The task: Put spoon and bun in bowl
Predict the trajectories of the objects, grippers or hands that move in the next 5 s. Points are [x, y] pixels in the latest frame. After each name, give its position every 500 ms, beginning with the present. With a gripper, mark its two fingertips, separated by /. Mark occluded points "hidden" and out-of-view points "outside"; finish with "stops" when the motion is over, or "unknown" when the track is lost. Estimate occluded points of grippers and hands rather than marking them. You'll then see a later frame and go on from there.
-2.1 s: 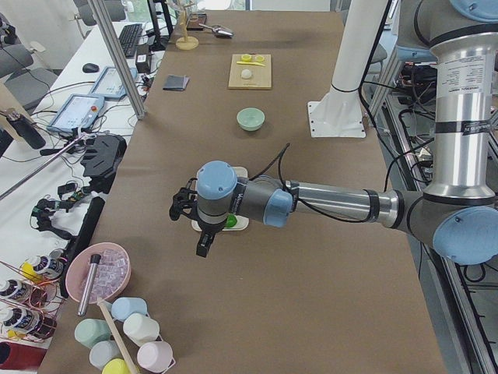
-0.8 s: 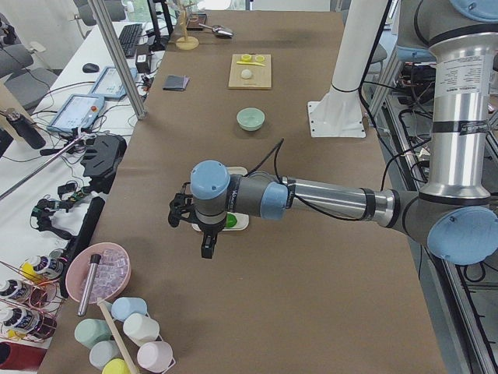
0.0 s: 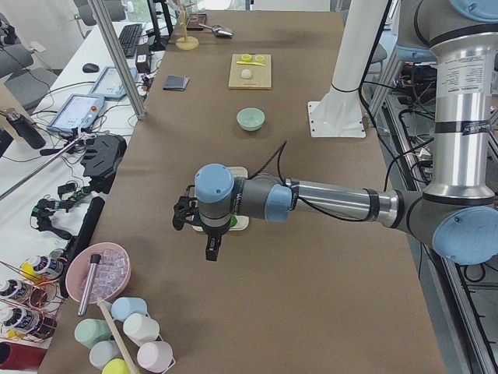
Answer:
robot's left gripper: [214, 255]/[220, 228] [216, 258]/[222, 230] [217, 259]/[225, 231] [213, 253]/[222, 227] [211, 252]/[221, 226] [209, 235]/[218, 211] [202, 203]/[214, 184] [206, 192]/[219, 177] [209, 185]/[222, 172] [209, 188]/[222, 176] [215, 188]/[223, 181]
robot's right gripper: [253, 5]/outside [253, 5]/[252, 0] [253, 5]/outside [253, 6]/[252, 1] [253, 6]/[252, 1] [250, 4]/outside [247, 20]/[246, 15] [247, 49]/[246, 42] [250, 62]/[248, 55] [247, 70]/[245, 62] [246, 72]/[244, 64]

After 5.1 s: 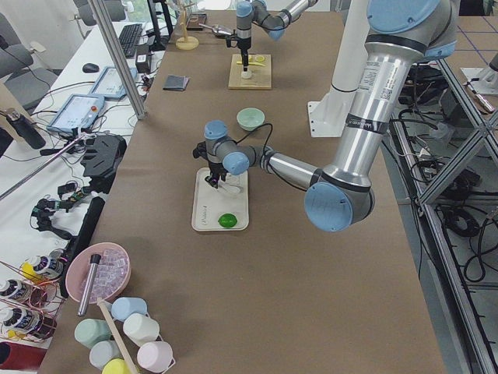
white spoon: [228, 187] [229, 172] [230, 157] [235, 140] [243, 125] [246, 121] stops
white bun: [247, 74] [247, 74] [247, 74] [247, 74] [247, 74] hidden hidden hidden [251, 100] [251, 108] [252, 118]
robot's left gripper: [216, 188]/[223, 181] [220, 185]/[223, 182] [219, 163]/[221, 161] [229, 136]/[230, 134] [237, 122]/[238, 120] [243, 117]/[244, 114] [243, 115]/[245, 113] [229, 120]/[235, 110] [207, 143]/[218, 129] [205, 154]/[217, 139] [207, 159]/[219, 144]
robot's right gripper: [245, 72]/[244, 64] [245, 72]/[243, 64] [245, 73]/[243, 66] [246, 76]/[244, 69] [246, 75]/[246, 73] [243, 75]/[243, 74] [239, 77]/[239, 76] [241, 84]/[241, 84] [248, 98]/[248, 97] [247, 109]/[247, 108] [247, 106]/[248, 99]

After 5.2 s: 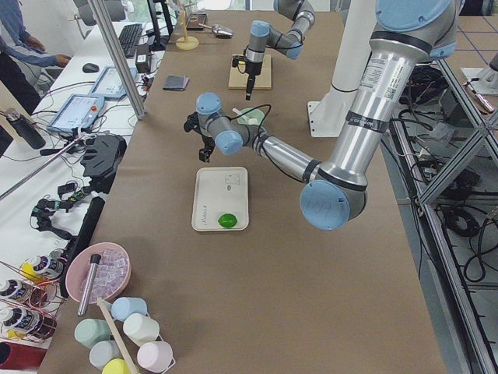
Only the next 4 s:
robot's left gripper: [208, 164]/[220, 149] [208, 179]/[218, 161] [215, 204]/[224, 184] [224, 242]/[235, 218] [231, 259]/[240, 233] [234, 262]/[242, 235] [234, 268]/[242, 241] [234, 273]/[241, 245] [233, 268]/[240, 241]
robot's right gripper: [247, 96]/[249, 89] [239, 63]/[239, 56] [234, 28]/[233, 22] [243, 14]/[241, 7] [247, 12]/[245, 6] [248, 13]/[247, 7] [250, 10]/[249, 5] [252, 7]/[252, 2] [253, 7]/[252, 1]

